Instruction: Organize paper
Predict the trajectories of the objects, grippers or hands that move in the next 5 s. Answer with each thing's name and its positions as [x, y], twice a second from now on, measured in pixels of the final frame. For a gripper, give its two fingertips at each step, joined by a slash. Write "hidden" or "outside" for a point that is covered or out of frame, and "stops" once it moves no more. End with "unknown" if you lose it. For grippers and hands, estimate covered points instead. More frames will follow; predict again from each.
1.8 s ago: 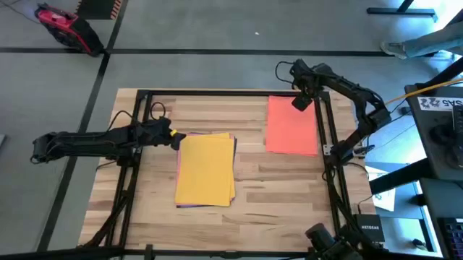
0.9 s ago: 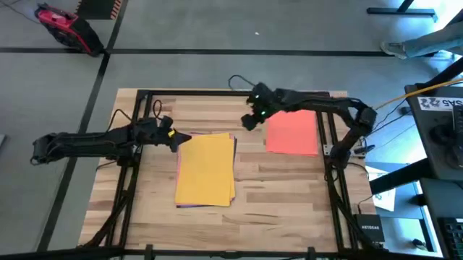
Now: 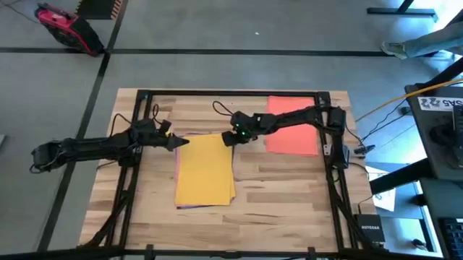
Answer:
yellow paper sheet: [205, 170] [205, 170] [206, 170] [221, 174] [257, 164] [258, 164] [258, 164] [258, 164] [271, 185] [283, 199] [285, 201]
left gripper: [190, 141]/[190, 142] [190, 139]/[190, 141] [189, 139]/[189, 140] [189, 139]/[189, 140] [189, 139]/[189, 140] [189, 139]/[189, 140] [187, 133]/[187, 135] [185, 128]/[185, 130] stops
right gripper: [224, 136]/[226, 144] [224, 139]/[224, 142] [228, 139]/[229, 142] [252, 160]/[255, 162] [288, 155]/[291, 156] [255, 152]/[262, 156] [253, 172]/[258, 176] [251, 192]/[255, 195] [268, 213]/[270, 216] [280, 222]/[282, 224] [280, 223]/[282, 225]

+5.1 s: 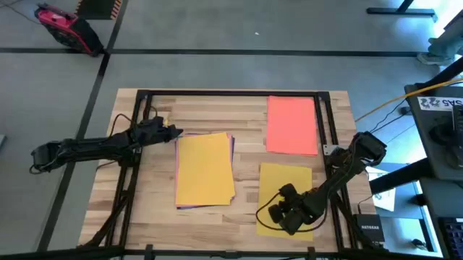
yellow paper sheet: [285, 201] [286, 200] [290, 198] [295, 197] stops
right gripper: [279, 223]/[281, 225] [281, 221]/[284, 223] [284, 220]/[287, 222] [287, 215]/[290, 218] [279, 206]/[284, 211] [258, 176]/[262, 182] [253, 167]/[256, 174] stops

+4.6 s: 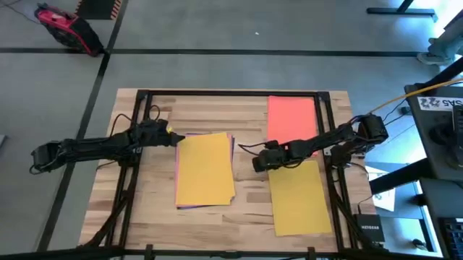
right gripper: [255, 165]/[258, 171] [255, 165]/[258, 172] [255, 165]/[258, 172] [251, 159]/[254, 165] [245, 152]/[249, 158] [230, 143]/[234, 149] [220, 143]/[224, 149] [220, 140]/[224, 146] [220, 138]/[224, 143] [220, 137]/[223, 141] [220, 136]/[222, 139]

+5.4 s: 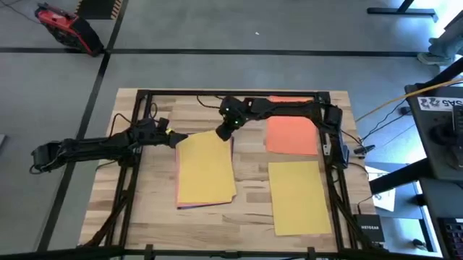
yellow paper sheet: [205, 167] [211, 171] [213, 170] [213, 170] [213, 170] [216, 170] [218, 170] [225, 171] [238, 175] [261, 184] [284, 193]
yellow paper sheet: [207, 165] [213, 169] [216, 168] stops
right gripper: [220, 134]/[222, 136] [237, 147]/[239, 149] [238, 145]/[241, 147] [235, 148]/[238, 151] [234, 151]/[237, 155] [238, 154]/[240, 158] [242, 153]/[243, 156] [250, 153]/[251, 156] [261, 156]/[263, 159] [278, 163]/[280, 165] [295, 169]/[297, 172]

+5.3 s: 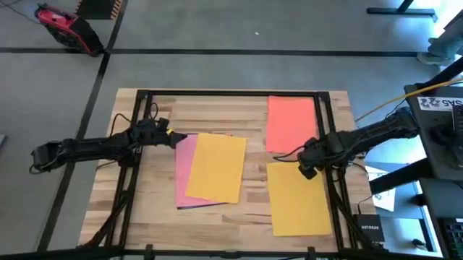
right gripper: [305, 173]/[307, 176] [306, 173]/[308, 175] [306, 173]/[309, 175] [307, 172]/[309, 174] [304, 172]/[307, 175] [290, 172]/[293, 176] [270, 170]/[273, 175] [250, 168]/[253, 174] [248, 164]/[251, 170] [240, 144]/[242, 151] [240, 140]/[240, 148]

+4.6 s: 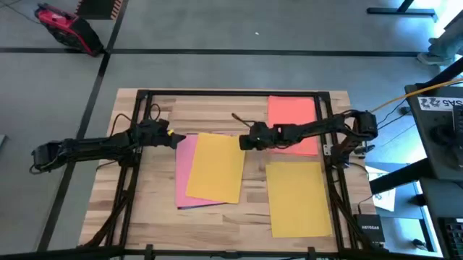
yellow paper sheet: [216, 168] [216, 168] [216, 168] [248, 180] [280, 193] [290, 196] [295, 197] stops
left gripper: [186, 136]/[186, 137] [186, 136]/[186, 137] [186, 136]/[186, 137] [186, 136]/[186, 138] [185, 136]/[185, 138] [185, 136]/[185, 138] [185, 136]/[185, 138] [185, 137]/[185, 138] [185, 138]/[185, 139] [187, 140]/[187, 142] [188, 147]/[188, 149]
right gripper: [240, 142]/[242, 149] [239, 140]/[240, 147] [239, 142]/[239, 145] [259, 150]/[260, 153] [280, 158]/[281, 161] [288, 163]/[290, 166] [294, 168]/[296, 171] [294, 170]/[296, 174] [283, 169]/[286, 175] [257, 169]/[260, 176] [233, 167]/[238, 174]

